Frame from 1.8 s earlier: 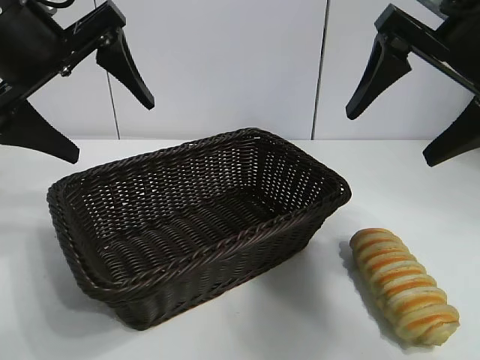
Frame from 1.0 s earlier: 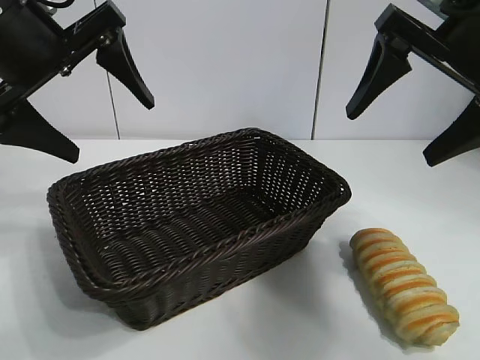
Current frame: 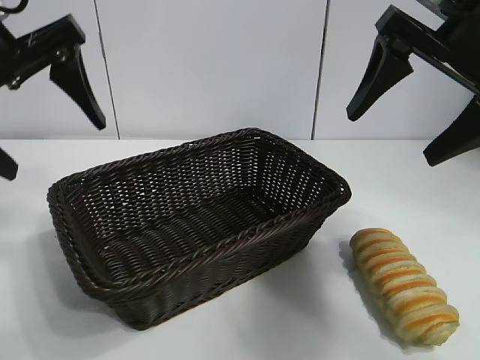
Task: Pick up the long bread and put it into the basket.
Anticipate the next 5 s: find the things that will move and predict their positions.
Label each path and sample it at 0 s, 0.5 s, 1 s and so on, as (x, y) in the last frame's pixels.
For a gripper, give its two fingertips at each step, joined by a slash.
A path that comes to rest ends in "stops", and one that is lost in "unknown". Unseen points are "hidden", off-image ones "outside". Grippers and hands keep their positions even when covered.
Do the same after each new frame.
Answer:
dark wicker basket: (199, 224) (199, 224) (201, 225) (208, 227) (202, 199) (201, 177) (207, 193) (210, 207) stops
left gripper: (13, 175)/(102, 127) (36, 236)/(118, 186) (55, 275)/(123, 236) (61, 252)/(102, 252) (61, 200)/(100, 207) (72, 160)/(105, 172) (84, 176)/(115, 185) (80, 178)/(120, 180) (30, 118)/(105, 101) outside outside

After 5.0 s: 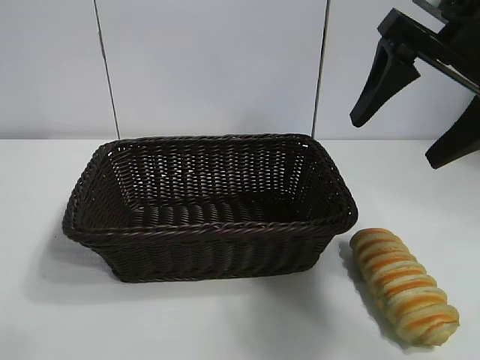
right gripper: (355, 124)/(431, 165) (355, 124)/(430, 164) (355, 124)/(430, 164) (355, 126)/(430, 163) (360, 130)/(435, 164) (380, 155)/(451, 183) (405, 187)/(469, 206) (419, 216)/(478, 229) (411, 241)/(478, 249) (404, 264)/(478, 272) (400, 280)/(471, 293)

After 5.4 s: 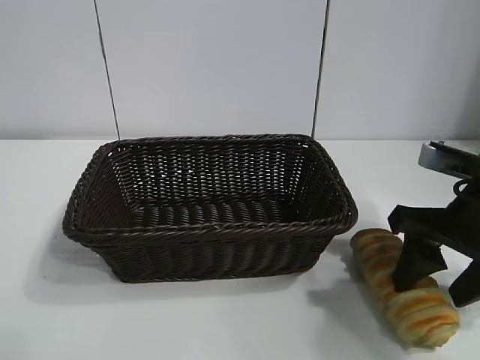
long striped bread: (404, 288) (410, 286) (417, 250) (418, 177) (380, 126) (272, 149) (230, 173) (226, 196) (223, 213) stops
right gripper: (400, 289)/(456, 304) (418, 289)/(443, 295) (423, 251)/(449, 256) (424, 175)/(449, 179) (387, 125)/(410, 125) (283, 149)/(303, 146) (243, 170)/(265, 168) (233, 188)/(261, 177) (224, 184)/(266, 168) (238, 117)/(304, 108) (313, 75)/(384, 73)

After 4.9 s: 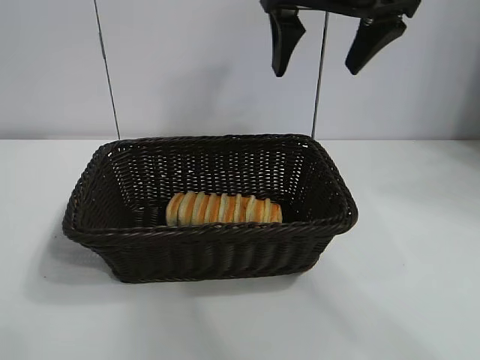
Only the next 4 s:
right gripper: (278, 75)/(353, 73) (419, 76)/(478, 75) outside outside outside outside outside outside outside

